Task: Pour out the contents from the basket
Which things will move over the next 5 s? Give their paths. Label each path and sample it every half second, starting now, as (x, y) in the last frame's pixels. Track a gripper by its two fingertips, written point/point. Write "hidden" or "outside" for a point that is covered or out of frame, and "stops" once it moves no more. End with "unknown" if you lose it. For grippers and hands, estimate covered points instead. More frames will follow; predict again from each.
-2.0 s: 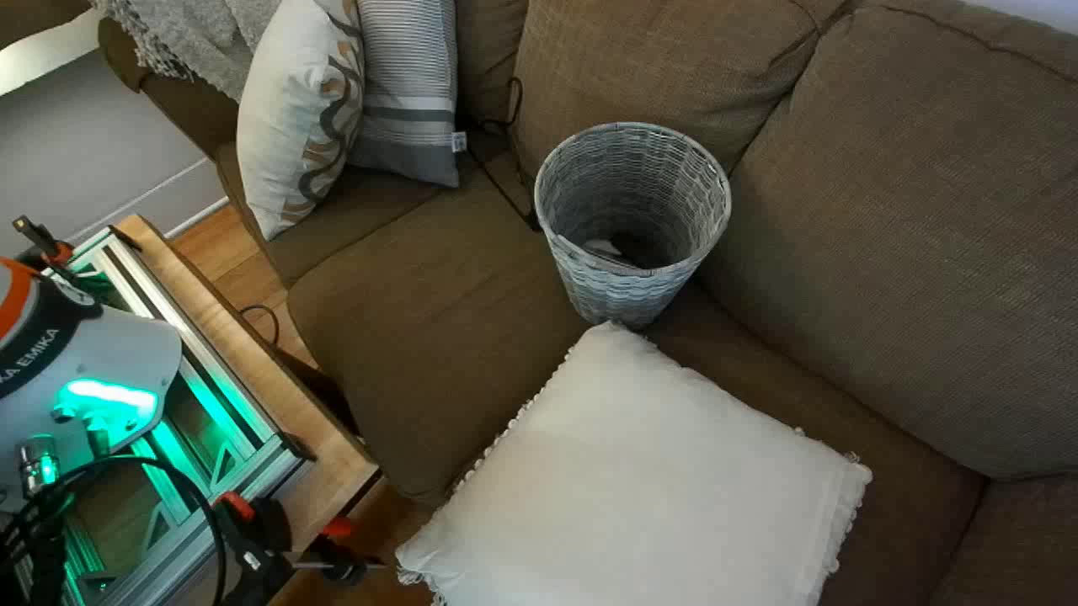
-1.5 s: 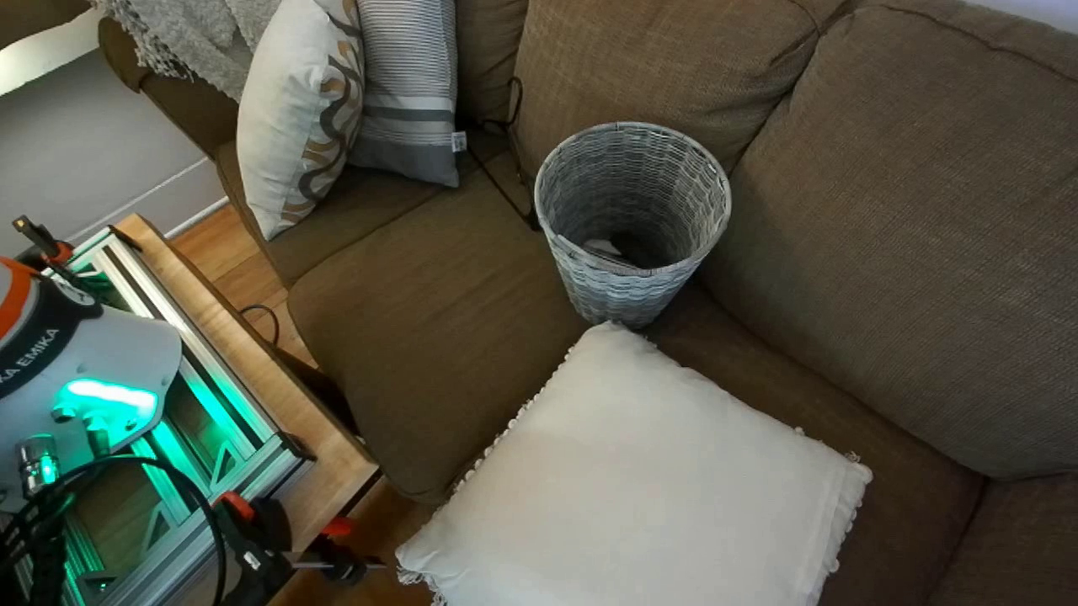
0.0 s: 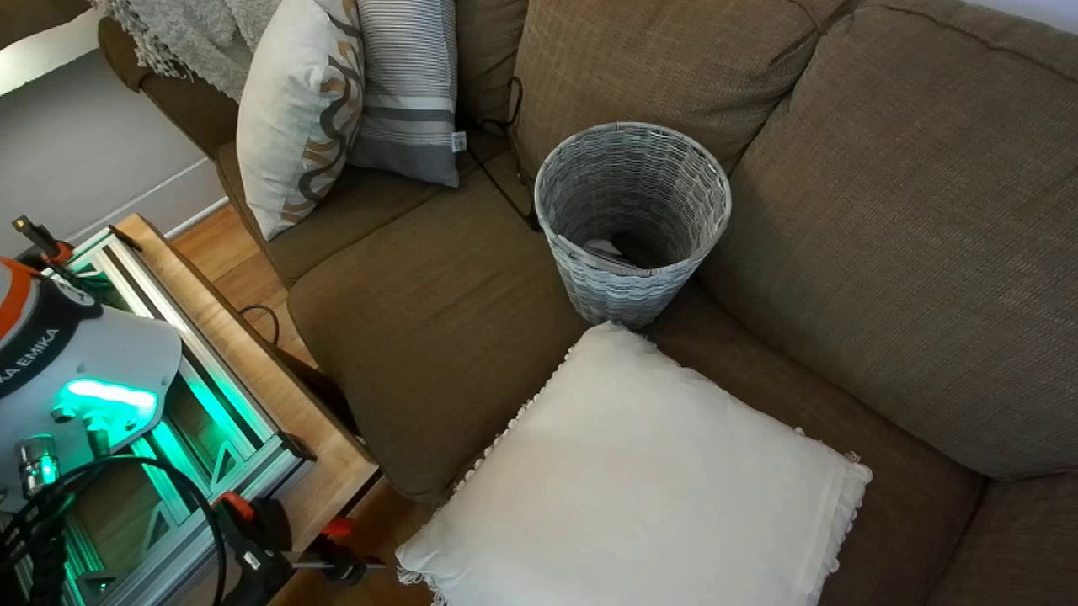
gripper: outside outside outside outside outside outside outside outside outside (311, 97)/(280, 71) (387, 146)/(352, 109)

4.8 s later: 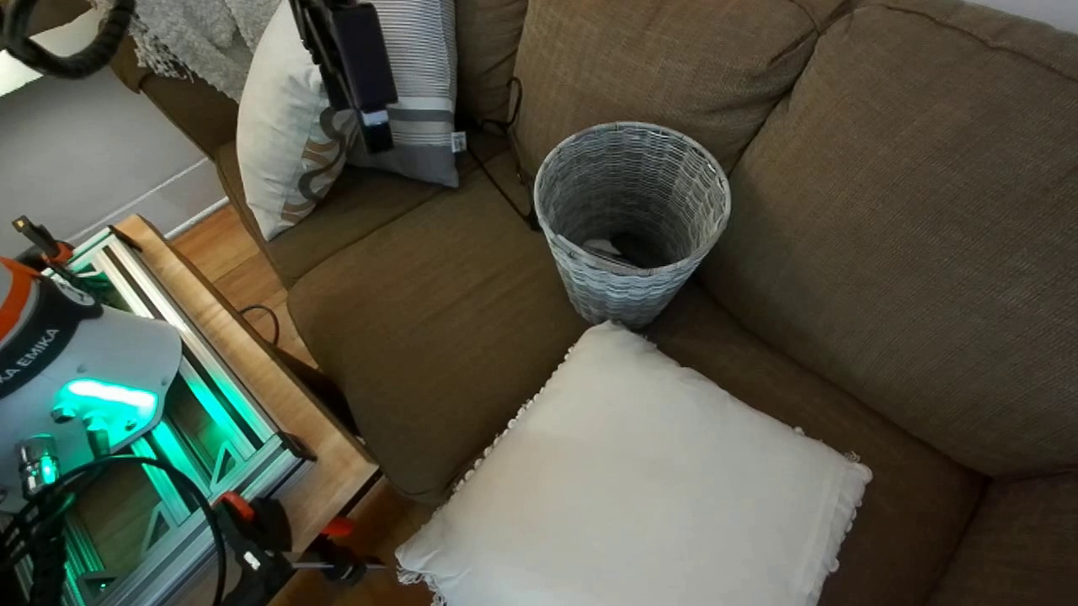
gripper: (382, 149)/(348, 111) (387, 146)/(352, 109) (412, 149)/(375, 110) (476, 166)/(444, 123) (559, 214)/(531, 168) (563, 211)/(535, 166) (608, 244)/(585, 199) (628, 275)/(608, 225) (626, 276)/(611, 223) (675, 305)/(666, 244) (677, 291)/(661, 234)

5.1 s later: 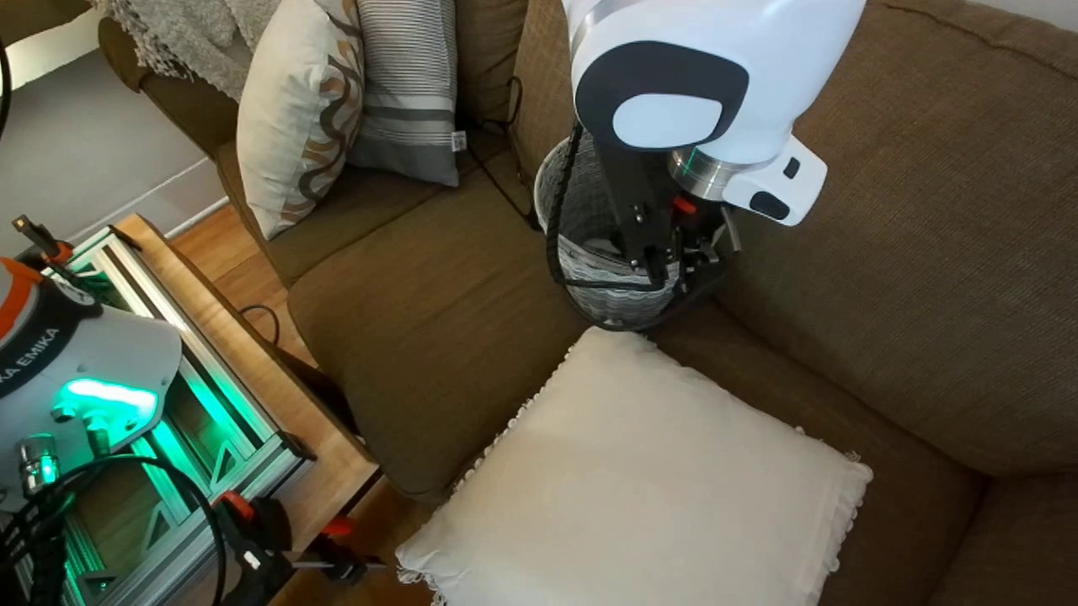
grey wicker basket: (627, 227) (625, 226) (625, 226) (625, 226) (625, 226) (625, 226) (623, 225) (622, 224) (619, 221) (611, 214) (593, 199)
gripper: (679, 293)/(659, 236) (683, 293)/(651, 237) (682, 292)/(650, 236) (685, 288)/(652, 232) (700, 289)/(667, 236) (680, 293)/(652, 252) (673, 292)/(664, 280) (672, 289)/(668, 283) (672, 288)/(668, 282) (666, 259)/(661, 253) (654, 213)/(647, 207)

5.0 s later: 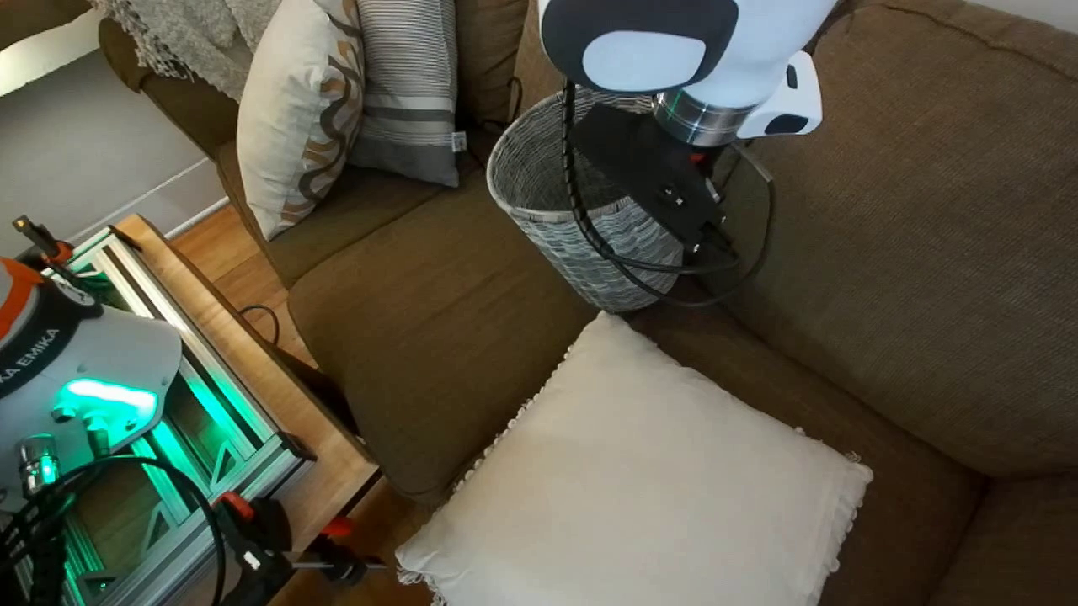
grey wicker basket: (593, 199) (558, 218) (543, 233) (544, 239) (544, 239) (544, 239) (544, 239) (543, 240) (542, 240) (554, 227) (588, 189)
purple book: hidden hidden hidden (527, 295) (527, 295) (527, 295) (527, 295) (527, 295) (527, 295) (535, 283) (558, 250)
gripper: (654, 213)/(647, 207) (585, 231)/(580, 224) (611, 274)/(598, 256) (664, 261)/(616, 226) (649, 264)/(589, 239) (660, 264)/(598, 244) (667, 247)/(607, 232) (652, 251)/(612, 242) (642, 250)/(633, 248) (624, 241)/(618, 240) (615, 206)/(609, 204)

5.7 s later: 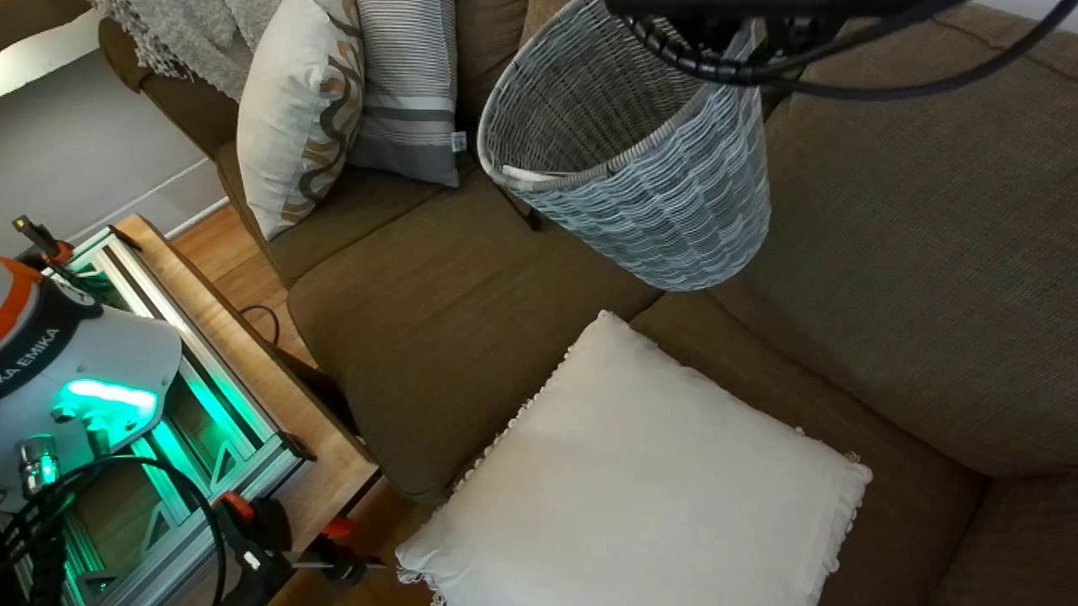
grey wicker basket: (633, 140) (718, 161) (740, 217) (775, 225) (762, 169) (748, 113) (721, 80) (698, 66) (807, 29) (887, 177) (800, 175)
purple book: (590, 205) hidden hidden hidden hidden hidden hidden (525, 229) (446, 205) (445, 214) (445, 214)
red cup: hidden hidden hidden hidden hidden hidden hidden (451, 215) (394, 195) stops
white plush toy: hidden hidden hidden hidden hidden hidden hidden (520, 178) (529, 259) stops
gripper: (750, 84)/(738, 84) (829, 76)/(815, 77) (800, 152)/(789, 153) (834, 85)/(822, 91) outside outside outside outside outside outside (834, 27)/(822, 37)

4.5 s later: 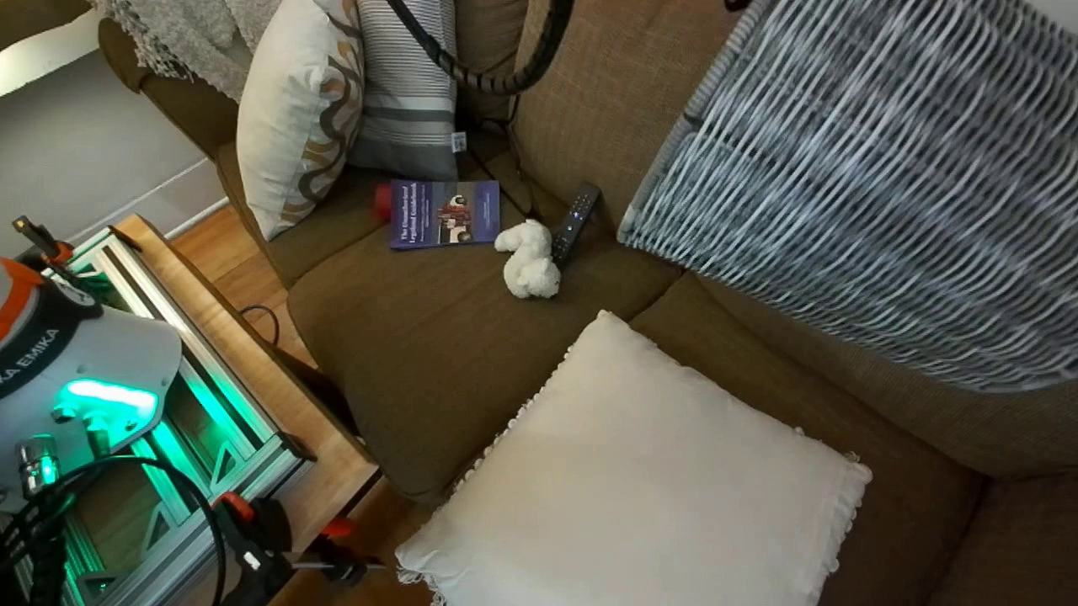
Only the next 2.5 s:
grey wicker basket: (893, 177) (805, 175) (718, 173) (645, 176) (629, 195) (613, 215)
gripper: outside (842, 24)/(829, 34) (773, 92)/(764, 94) (689, 155)/(682, 152) (644, 224)/(640, 220) (692, 241)/(675, 217)

